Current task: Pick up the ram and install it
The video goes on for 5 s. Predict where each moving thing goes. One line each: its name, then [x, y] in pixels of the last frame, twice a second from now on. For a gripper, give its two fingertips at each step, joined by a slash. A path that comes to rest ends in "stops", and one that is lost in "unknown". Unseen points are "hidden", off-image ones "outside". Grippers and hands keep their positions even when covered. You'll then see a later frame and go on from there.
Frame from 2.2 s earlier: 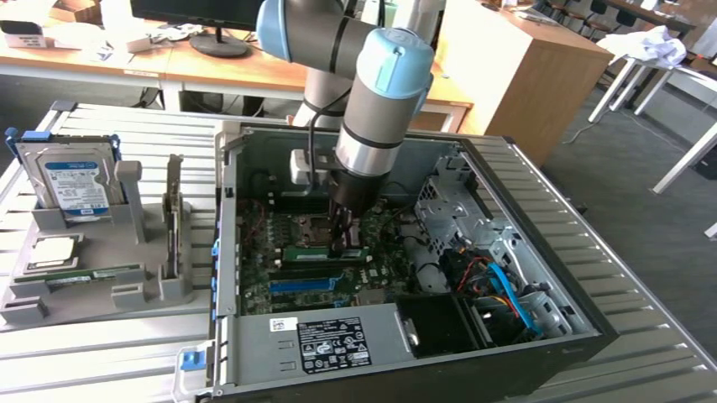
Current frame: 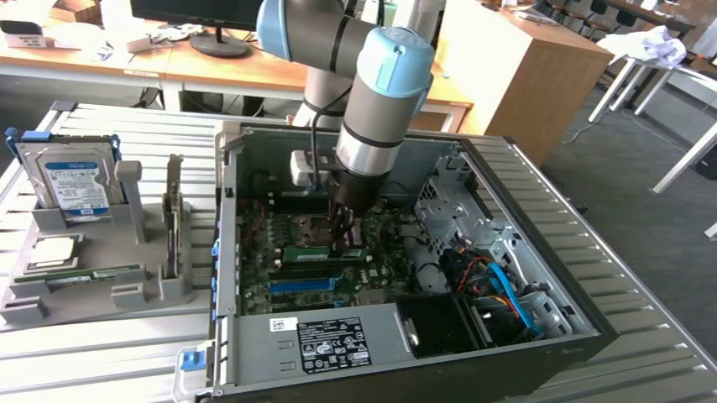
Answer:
gripper: [334, 255]/[334, 257] [334, 255]/[334, 257] [334, 255]/[334, 257] [334, 255]/[334, 257] [334, 256]/[334, 257] [334, 256]/[334, 257] [333, 254]/[335, 259] [334, 252]/[335, 258] [335, 248]/[336, 251] [339, 248]/[339, 248] [351, 247]/[351, 247]

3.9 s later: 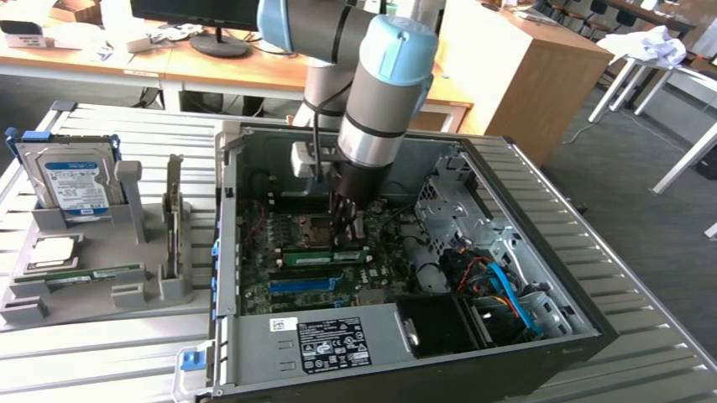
gripper: [335, 248]/[336, 253] [337, 248]/[337, 248] [349, 247]/[349, 248] [358, 247]/[358, 247] [363, 242]/[363, 242] [369, 239]/[369, 239] [377, 239]/[378, 239] [384, 237]/[384, 237] [391, 236]/[391, 236] stops

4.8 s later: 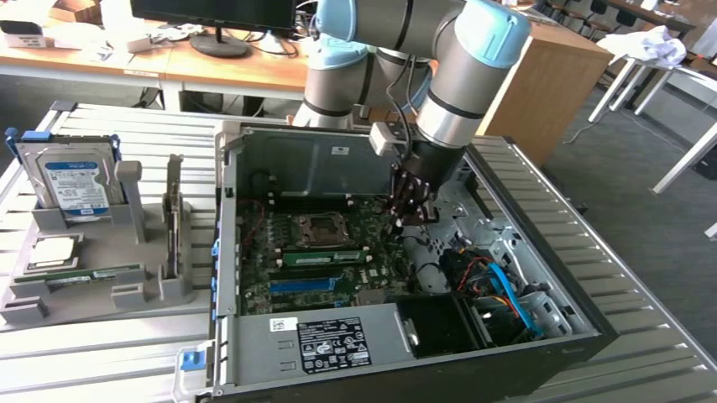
gripper: [395, 234]/[395, 234] [395, 234]/[395, 234] [390, 234]/[390, 234] [378, 238]/[378, 238] [373, 242]/[373, 242] [370, 246]/[370, 246] [365, 250]/[365, 250] stops

